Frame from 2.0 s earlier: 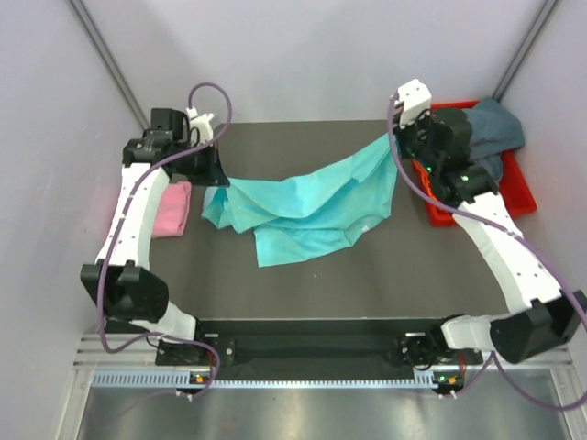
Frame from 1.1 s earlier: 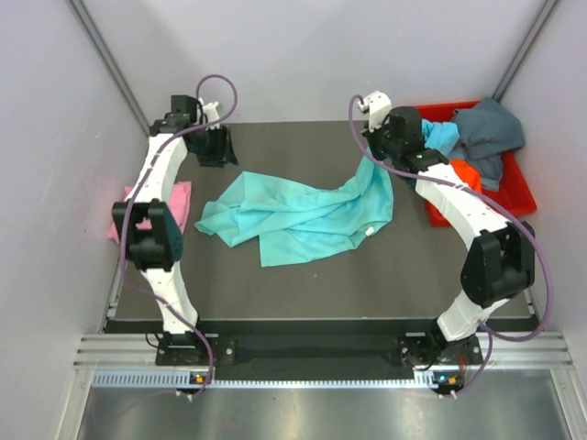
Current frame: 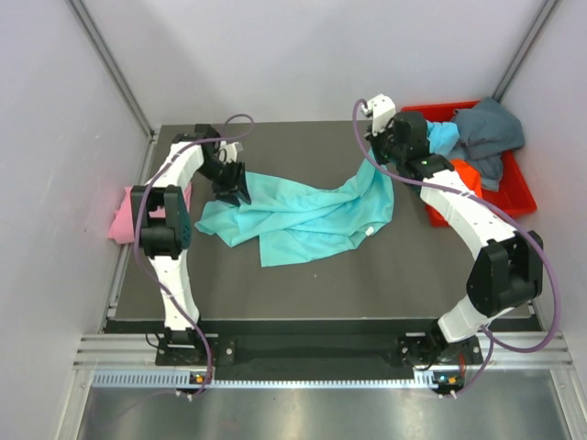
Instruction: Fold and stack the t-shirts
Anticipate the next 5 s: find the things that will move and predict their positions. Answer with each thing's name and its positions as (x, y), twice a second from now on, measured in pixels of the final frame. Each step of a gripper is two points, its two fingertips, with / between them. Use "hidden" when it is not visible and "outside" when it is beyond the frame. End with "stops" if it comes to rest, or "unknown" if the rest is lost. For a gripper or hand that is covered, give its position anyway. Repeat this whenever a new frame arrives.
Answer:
turquoise t-shirt: (303, 214) (303, 214) (303, 214) (306, 191) (358, 162) (360, 204) (327, 242) (326, 234) (319, 219) (317, 212) (316, 212)
robot's left gripper: (241, 205)/(251, 202) (244, 203)/(251, 201) (246, 192)/(246, 192) (225, 140)/(225, 140) (180, 130)/(180, 130) (160, 129)/(160, 129) (203, 142)/(203, 142) (231, 175)/(231, 175) (228, 159)/(228, 159) (225, 150)/(225, 150) (220, 154)/(220, 154)
robot's right gripper: (374, 144)/(374, 144) (374, 144)/(374, 144) (373, 144)/(373, 144) (403, 89)/(403, 89) (517, 90)/(517, 90) outside (453, 101)/(453, 101) (383, 126)/(383, 126) (381, 125)/(381, 125) (383, 125)/(383, 125) (397, 116)/(397, 116)

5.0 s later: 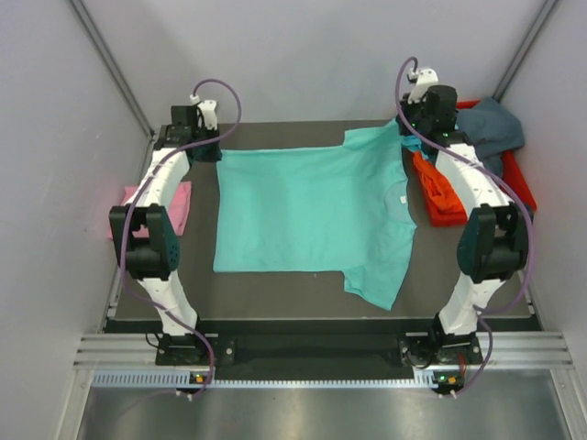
turquoise t-shirt: (316, 212) (318, 227) stops
robot's left gripper: (220, 155)/(220, 155) (221, 182)/(221, 182) (222, 185)/(222, 185) (224, 194)/(224, 194) (217, 202)/(227, 201) (220, 203)/(227, 201) (222, 199)/(228, 197) (225, 194)/(225, 194) (224, 181)/(224, 181) (216, 192)/(222, 191) (218, 194)/(223, 193)
robot's right gripper: (397, 119)/(397, 119) (396, 168)/(396, 168) (398, 173)/(398, 173) (392, 197)/(392, 197) (390, 206)/(390, 206) stops

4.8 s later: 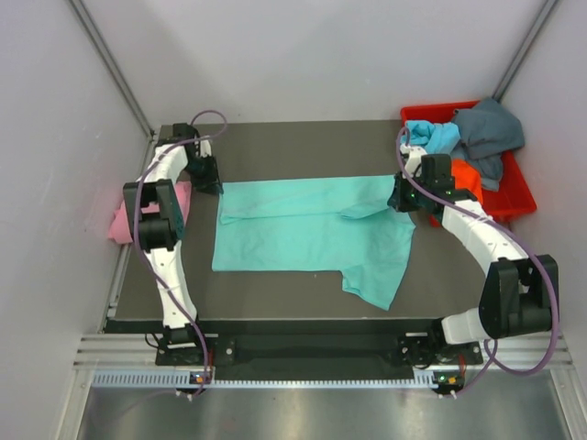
turquoise t-shirt: (317, 231) (317, 231) (316, 228) (316, 226) (316, 226) (316, 226) (316, 226) (314, 223) (310, 217) (305, 212) (305, 212)
robot's left gripper: (217, 193)/(222, 192) (221, 191)/(222, 190) (221, 178)/(221, 178) (223, 176)/(227, 175) (214, 165)/(224, 162) (218, 175)/(229, 171) (226, 180)/(235, 177) (232, 180)/(232, 180) (226, 172)/(226, 172) (218, 166)/(229, 165) (211, 162)/(224, 159)
robot's right gripper: (389, 203)/(389, 203) (389, 202)/(389, 202) (390, 203)/(390, 203) (389, 207)/(389, 207) (383, 214)/(393, 213) (385, 187)/(395, 188) (388, 193)/(399, 194) (391, 194)/(392, 194) (386, 177)/(386, 177) (379, 173)/(388, 174) (384, 166)/(394, 167)

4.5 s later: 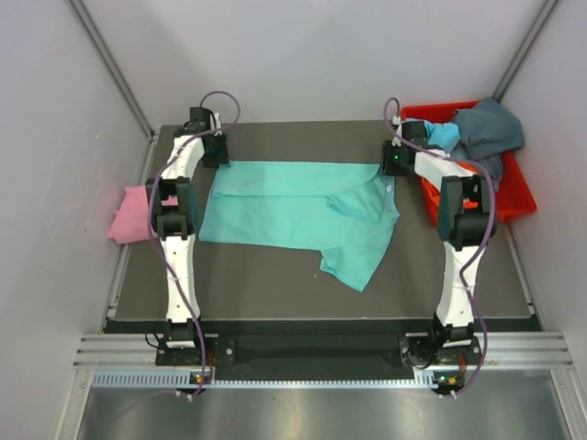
robot's left gripper: (219, 167)/(228, 165) (210, 160)/(224, 157) (217, 191)/(230, 187) (218, 196)/(231, 192) (216, 198)/(229, 194) (213, 191)/(226, 187) (214, 196)/(224, 194) (222, 196)/(222, 196) (213, 194)/(213, 194) (197, 191)/(210, 188) (200, 216)/(212, 212)
robot's right gripper: (379, 173)/(387, 174) (384, 165)/(394, 165) (385, 175)/(393, 176) (388, 171)/(390, 172) (387, 158)/(387, 158) (382, 169)/(394, 171) (393, 186)/(410, 186) (396, 197)/(413, 197) (396, 209)/(413, 209) (380, 226)/(393, 217) (363, 274)/(365, 262)

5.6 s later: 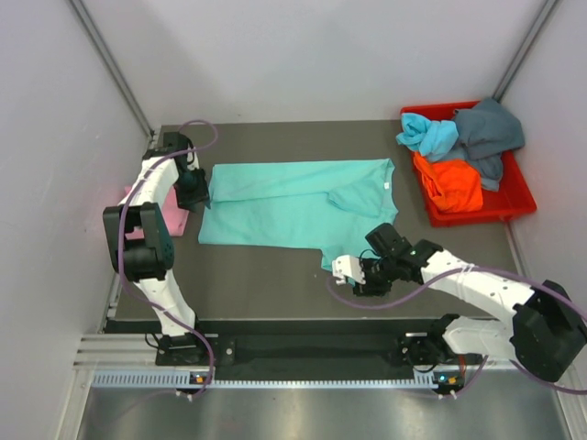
turquoise t-shirt: (305, 211) (305, 211) (305, 211) (305, 211) (305, 211) (305, 211) (305, 208) (303, 201) (301, 194) stops
robot's left gripper: (196, 211)/(209, 207) (194, 211)/(208, 207) (194, 211)/(207, 207) (185, 233)/(199, 228) (195, 243)/(207, 237) (201, 245)/(207, 242) (204, 239)/(204, 239) (207, 211)/(207, 211) (207, 194)/(207, 194) (212, 186)/(212, 186) (213, 185)/(213, 185)
robot's right gripper: (365, 293)/(363, 278) (361, 290)/(359, 277) (362, 286)/(361, 281) (363, 279)/(363, 279) (364, 278)/(364, 278) (364, 276)/(364, 276) (376, 247)/(376, 247) (380, 193)/(380, 193) (377, 179)/(377, 179) (370, 163)/(370, 163) (370, 160)/(370, 160)

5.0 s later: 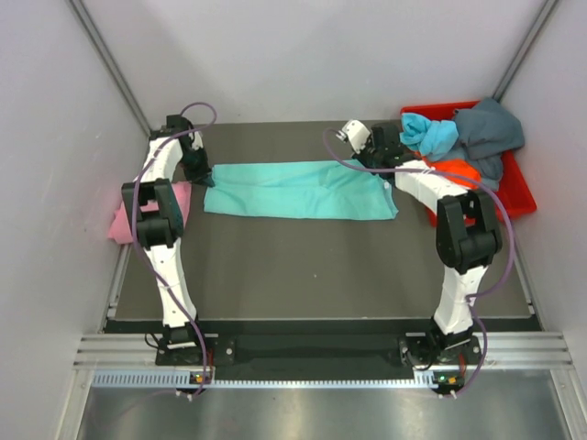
robot's left gripper: (213, 185)/(213, 185) (206, 188)/(216, 184) (201, 194)/(218, 188) (201, 206)/(218, 200) (204, 210)/(216, 206) (211, 208)/(211, 208) (220, 215)/(220, 215) (230, 227)/(230, 227) (219, 229)/(237, 228) (233, 223)/(241, 223) (234, 221)/(243, 222)
robot's right gripper: (370, 159)/(370, 159) (368, 162)/(374, 155) (367, 163)/(381, 155) (382, 194)/(396, 194) (384, 195)/(396, 195) (387, 189)/(387, 189) (384, 171)/(384, 171) (380, 157)/(380, 157) (373, 144)/(389, 147) (360, 161)/(372, 167) (356, 167)/(367, 173)

